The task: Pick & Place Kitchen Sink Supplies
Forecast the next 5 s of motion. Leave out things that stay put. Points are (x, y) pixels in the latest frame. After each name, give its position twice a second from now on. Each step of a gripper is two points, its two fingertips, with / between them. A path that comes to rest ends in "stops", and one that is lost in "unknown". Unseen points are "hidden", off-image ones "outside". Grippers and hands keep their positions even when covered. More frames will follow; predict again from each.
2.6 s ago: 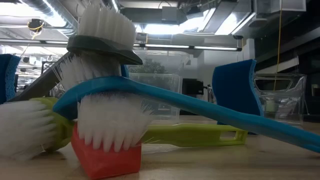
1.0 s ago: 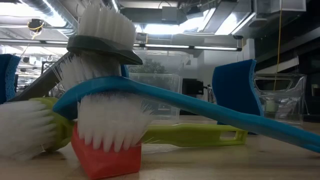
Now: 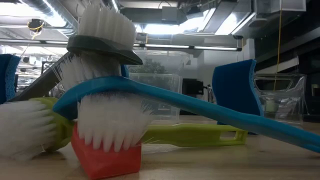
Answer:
clear soap dispenser with black pump: hidden hidden hidden (222, 30) (228, 41) (243, 58) (250, 67) (249, 77) (248, 80) (247, 85) (246, 87)
black robot gripper: outside outside outside outside (233, 11)/(236, 10) (243, 26)/(245, 25) (250, 36)/(253, 35) (248, 47)/(251, 46) (247, 49)/(250, 48) (247, 55)/(250, 54) (248, 57)/(251, 56)

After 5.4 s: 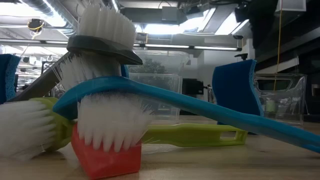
black robot gripper: (254, 49)/(258, 48) (267, 34)/(272, 33) (271, 30)/(275, 29) (274, 26)/(278, 25) (277, 23)/(280, 22) outside outside outside outside outside outside

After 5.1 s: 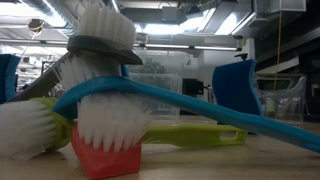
clear soap dispenser with black pump: hidden hidden hidden hidden hidden (254, 21) (232, 36) (228, 51) (229, 62) (230, 74) (229, 80)
black robot gripper: outside outside outside outside outside outside outside (237, 17)/(241, 16) (235, 29)/(239, 29) (232, 42)/(236, 41) (230, 49)/(234, 48)

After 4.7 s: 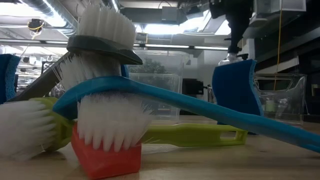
clear soap dispenser with black pump: (230, 78) (228, 82) (226, 86) (225, 90) stops

